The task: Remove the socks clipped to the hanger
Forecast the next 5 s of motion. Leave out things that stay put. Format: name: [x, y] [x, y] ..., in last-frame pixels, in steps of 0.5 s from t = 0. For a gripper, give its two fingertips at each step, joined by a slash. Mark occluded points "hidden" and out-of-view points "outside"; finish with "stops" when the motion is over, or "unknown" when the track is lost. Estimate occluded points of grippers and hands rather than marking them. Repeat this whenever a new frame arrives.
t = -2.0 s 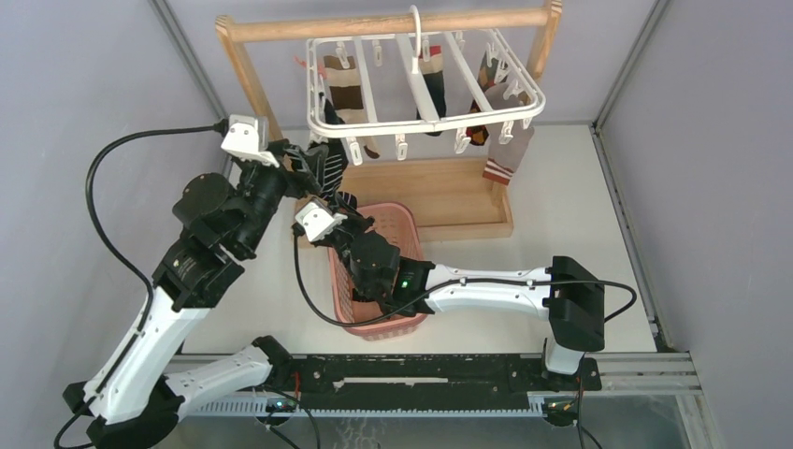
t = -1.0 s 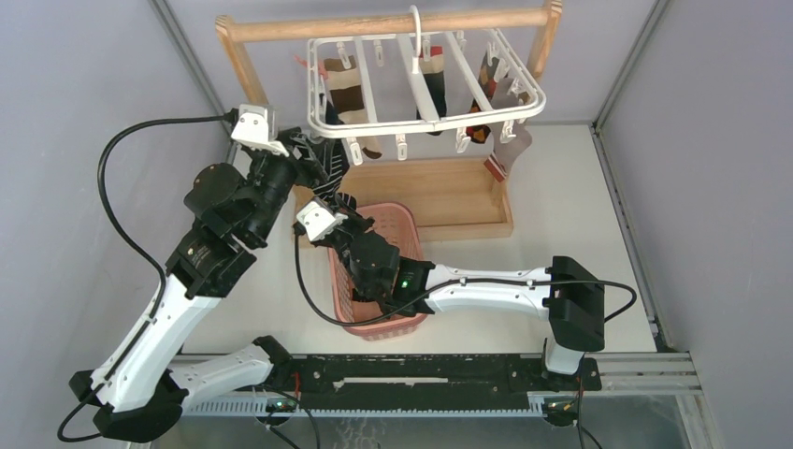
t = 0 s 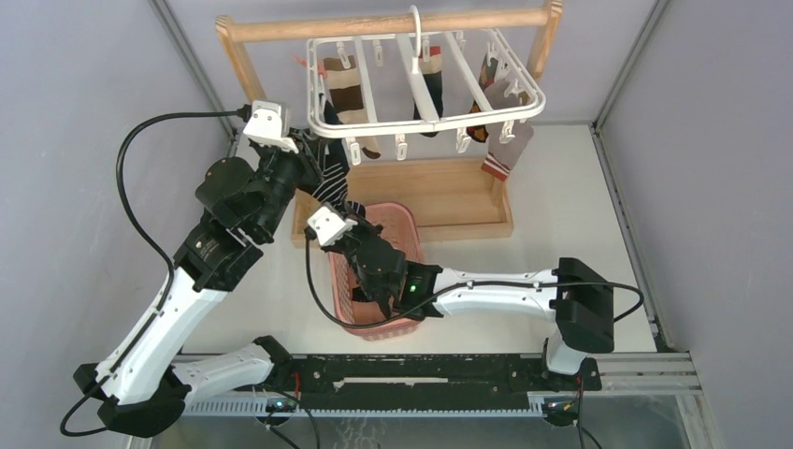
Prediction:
black sock with white stripes: [332, 177] [359, 248] [373, 271] [373, 277] stops
robot's left gripper: [314, 129]/[324, 131] [312, 129]/[322, 131] [306, 133]/[320, 135] [294, 138]/[325, 144] [283, 161]/[324, 166] [293, 177]/[335, 178] [296, 168]/[335, 164] [295, 155]/[332, 151] [310, 156]/[344, 155] [323, 144]/[336, 144] [330, 147]/[332, 147]
robot's right gripper: [343, 204]/[343, 204] [372, 222]/[372, 222] [380, 254]/[385, 249] [375, 263]/[394, 247] [387, 251]/[415, 233] [400, 256]/[431, 238] [411, 256]/[441, 239] [417, 258]/[447, 242] stops

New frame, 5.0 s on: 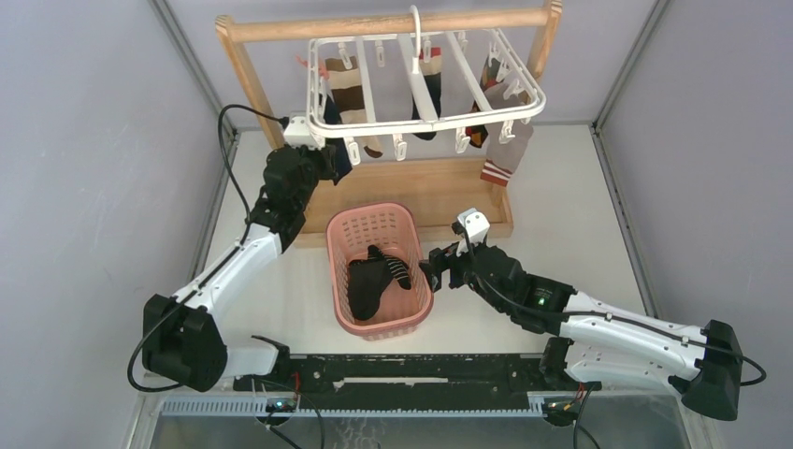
navy sock with green band: [336, 141] [324, 139] [319, 144] [324, 135] [331, 117] [331, 128] [328, 125] [331, 130] [333, 134] [332, 133] [329, 125]
robot's left gripper: [330, 146]/[332, 146] [320, 142]/[322, 142] [311, 142]/[313, 142] [316, 155]/[320, 155] [309, 169]/[322, 169] [307, 184]/[340, 186] [298, 203]/[338, 203] [304, 196]/[345, 195] [295, 186]/[338, 187] [313, 194]/[354, 200] [294, 180]/[337, 183]
robot's right gripper: [422, 261]/[452, 246] [422, 263]/[451, 248] [422, 266]/[452, 251] [427, 271]/[456, 256] [430, 279]/[459, 264] [435, 287]/[462, 272] [443, 292]/[470, 276] [450, 301]/[474, 286] [450, 308]/[474, 294] [449, 307]/[475, 294] [454, 294]/[482, 286]

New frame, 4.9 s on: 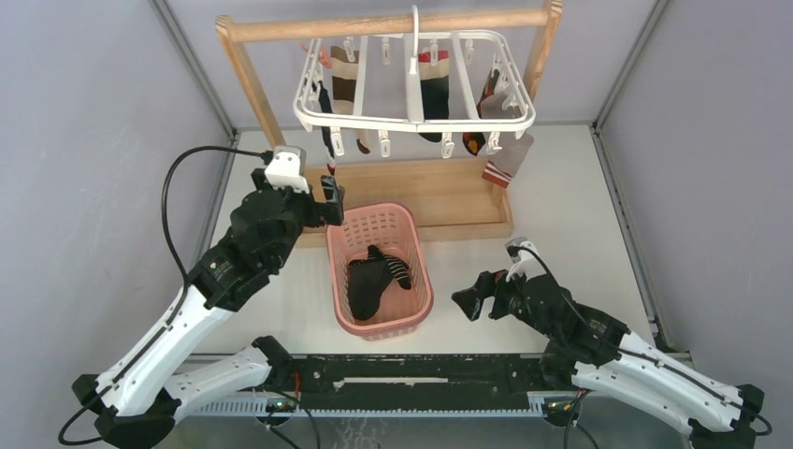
navy sock with green band: [327, 127] [334, 122] [330, 127] [334, 121] [334, 120] [334, 119] [333, 118] [323, 121] [297, 130] [302, 142] [313, 154]
robot's left gripper: [297, 183]/[340, 187] [297, 162]/[339, 160] [302, 150]/[342, 147] [308, 140]/[347, 134] [308, 137]/[345, 130] [319, 119]/[333, 116] [328, 120]/[328, 120] [310, 125]/[310, 125] [290, 137]/[290, 137] [285, 147]/[285, 147] [299, 157]/[299, 157]
robot's right gripper: [454, 294]/[482, 286] [449, 296]/[475, 289] [448, 297]/[474, 289] [452, 299]/[477, 291] [454, 301]/[479, 294] [452, 303]/[478, 296] [446, 310]/[472, 302] [441, 309]/[466, 301] stops

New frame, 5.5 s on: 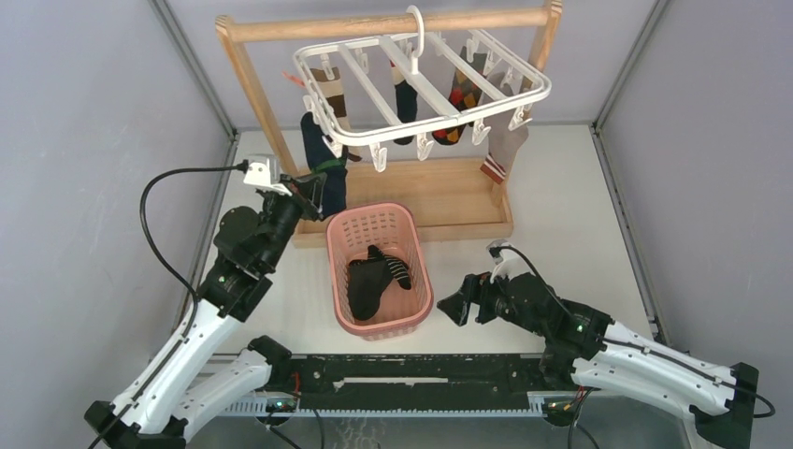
navy sock with green band: [325, 166] [334, 169] [343, 171] [354, 175] [337, 170] [315, 173] [288, 174] [275, 178] [276, 182] [279, 186] [283, 189]
white plastic clip hanger: [420, 87] [420, 87] [420, 88] [420, 88] [419, 88] [418, 88] [418, 89] [413, 89] [409, 89] stops
robot's left gripper: [323, 172]/[323, 172] [325, 175]/[325, 175] [339, 178]/[339, 178] [356, 178]/[356, 178] [337, 177]/[337, 177] [307, 185]/[307, 185] [275, 182]/[275, 182] [260, 181]/[260, 181] [256, 179]/[256, 179] [263, 186]/[263, 186] [267, 190]/[267, 190]
robot's right gripper: [439, 303]/[464, 294] [441, 297]/[466, 288] [442, 296]/[467, 287] [442, 296]/[467, 287] [437, 291]/[462, 281] [432, 258]/[458, 248] [432, 247]/[459, 236] [434, 248]/[461, 237] stops

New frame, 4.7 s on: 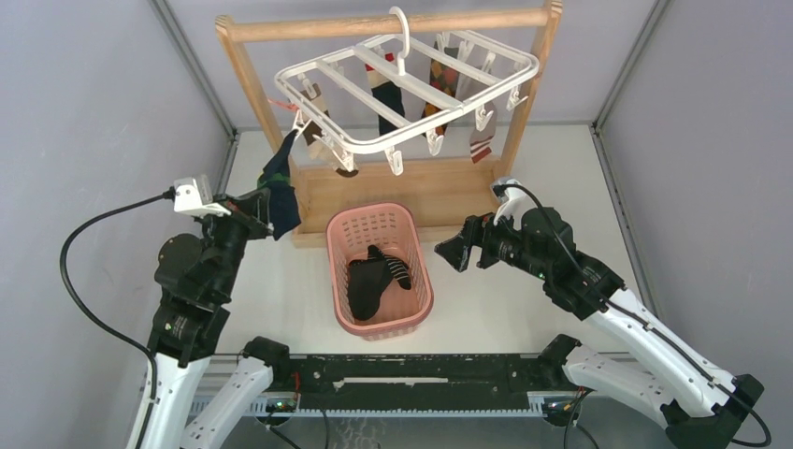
navy sock with green band: [280, 187] [284, 190] [288, 193] [294, 193] [300, 192] [309, 188] stops
robot's left gripper: [266, 187]/[266, 187] [266, 189]/[266, 189] [272, 190]/[272, 190] [279, 192]/[279, 192] [284, 190]/[284, 190] [296, 188]/[296, 188] [305, 190]/[305, 190] [308, 192]/[308, 192] [308, 194]/[308, 194] [305, 193]/[311, 193] [300, 199]/[316, 196]
robot's right gripper: [438, 246]/[464, 236] [439, 245]/[466, 235] [440, 244]/[466, 235] [441, 244]/[467, 234] [417, 241]/[441, 231] [373, 245]/[393, 226] [340, 230]/[357, 209] [319, 227]/[335, 204] [314, 231]/[323, 216] [317, 225]/[317, 225] [317, 221]/[317, 221]

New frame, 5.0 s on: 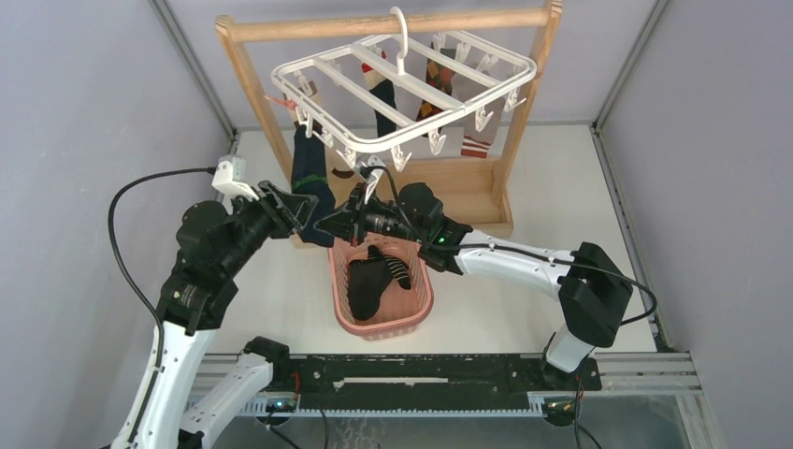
navy sock with green band: [311, 187] [316, 186] [321, 185] [325, 184] [327, 184] [328, 184] [328, 184] [327, 184] [336, 197] [354, 223] [367, 258]
robot's left gripper: [301, 199]/[316, 196] [283, 175]/[316, 170] [273, 142]/[309, 136] [278, 129]/[310, 124] [287, 123]/[311, 119] [290, 122]/[317, 118] [298, 120]/[322, 118] [302, 114]/[323, 112] [309, 113]/[316, 113] [305, 113]/[312, 112] [296, 112]/[304, 112]
robot's right gripper: [316, 222]/[316, 222] [325, 212]/[325, 212] [328, 211]/[328, 211] [333, 213]/[333, 213] [335, 213]/[335, 213] [336, 212]/[336, 212] [337, 212]/[337, 212] [337, 212]/[337, 212] [339, 219]/[339, 219] [349, 241]/[349, 241] [361, 271]/[361, 271]

